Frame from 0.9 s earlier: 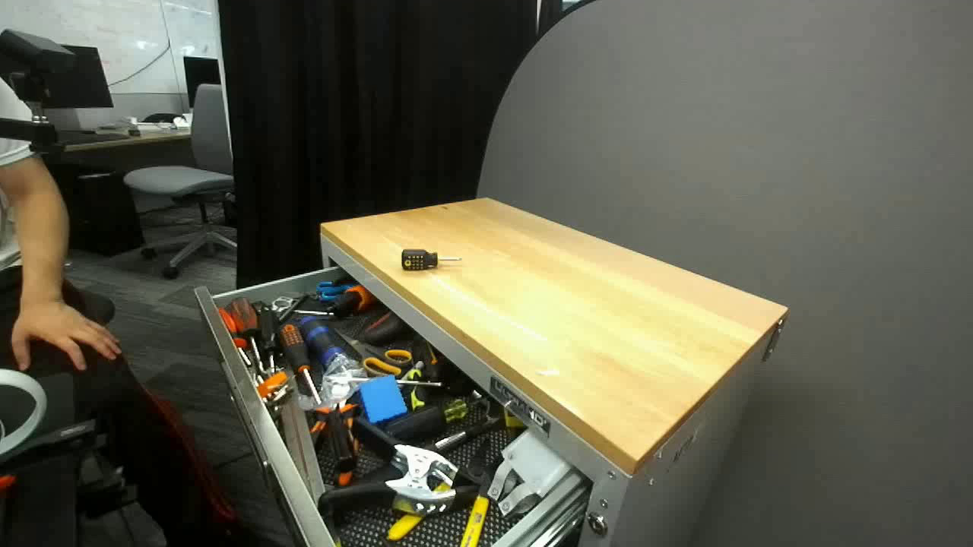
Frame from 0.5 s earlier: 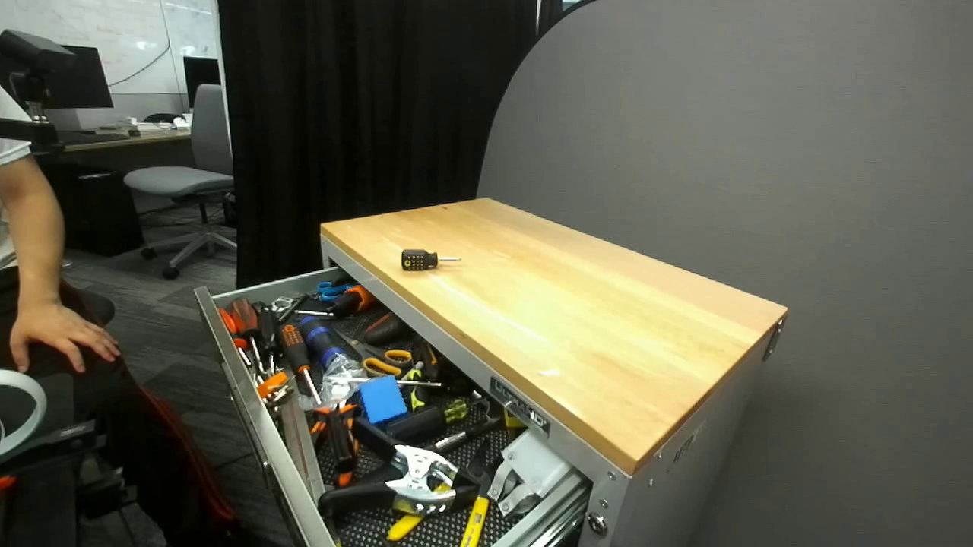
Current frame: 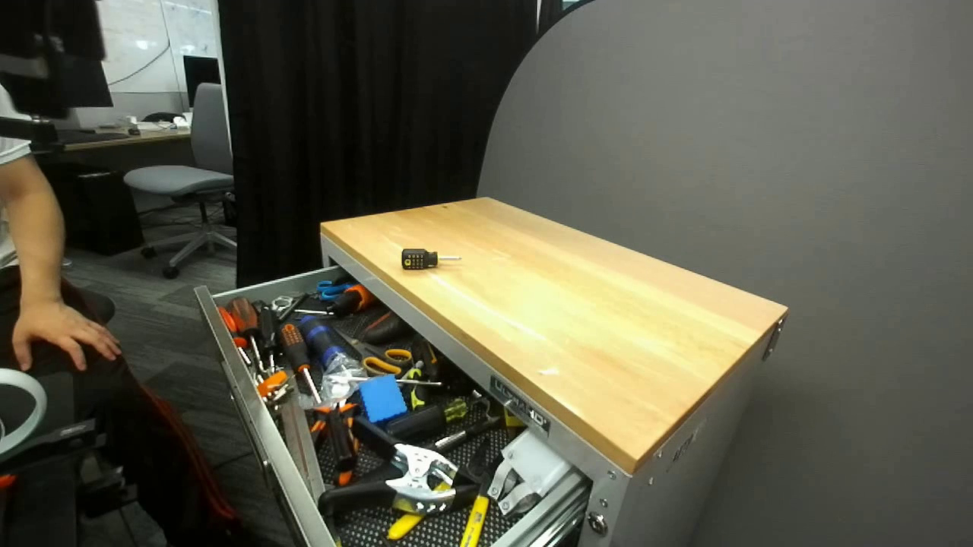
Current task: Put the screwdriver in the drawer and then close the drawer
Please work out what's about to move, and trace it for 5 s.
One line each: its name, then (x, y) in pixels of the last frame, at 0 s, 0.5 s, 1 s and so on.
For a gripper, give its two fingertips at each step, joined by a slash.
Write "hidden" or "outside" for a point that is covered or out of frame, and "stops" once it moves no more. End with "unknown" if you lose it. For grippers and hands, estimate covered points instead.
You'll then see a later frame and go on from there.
stubby black screwdriver: (426, 260) (426, 260) (426, 260) (426, 260) (426, 260) (426, 260) (426, 260) (426, 260) (427, 261) (422, 267) (361, 294)
gripper: (37, 115)/(79, 62) (231, 155)/(235, 117) (315, 163)/(312, 138) (360, 194)/(354, 171) (381, 221)/(374, 196) (397, 234)/(388, 207) (411, 246)/(401, 219) (421, 259)/(411, 237) (417, 268)/(414, 258) (415, 274)/(413, 264) (344, 295)/(345, 283)

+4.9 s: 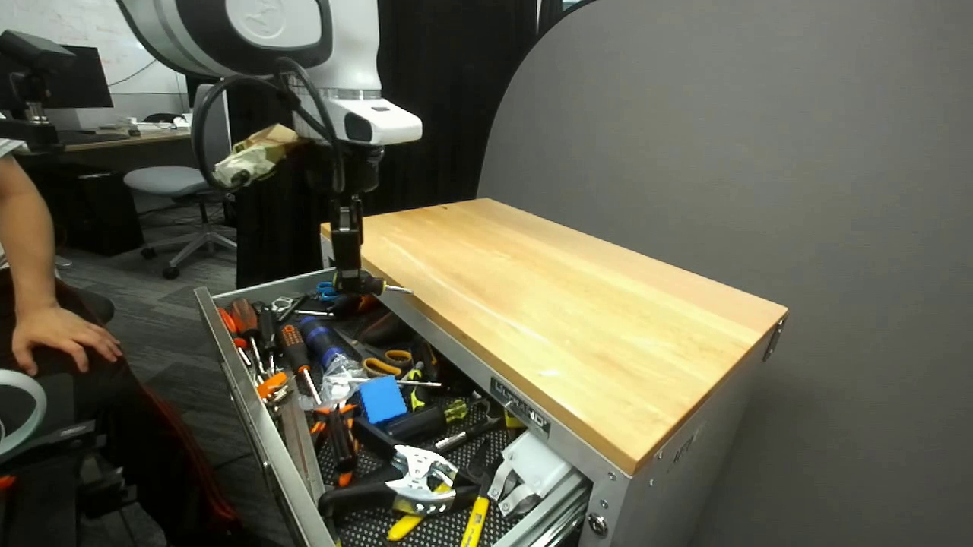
stubby black screwdriver: (366, 284) (328, 360) (325, 365) (325, 365) (330, 362) (352, 352) (383, 340) hidden hidden hidden hidden
black-fronted metal tool drawer: (386, 416) (386, 416) (386, 416) (386, 416) (391, 416) (405, 417) (423, 418) (440, 415) (451, 410) (457, 405) (458, 404)
gripper: (355, 292)/(355, 280) (303, 313)/(305, 289) (220, 378)/(235, 328) (178, 462)/(198, 420) (239, 455)/(240, 453) (275, 426)/(275, 426) (299, 388)/(299, 387) (333, 358)/(333, 358) (357, 337)/(357, 336) (363, 311)/(364, 311) (355, 293)/(355, 277)

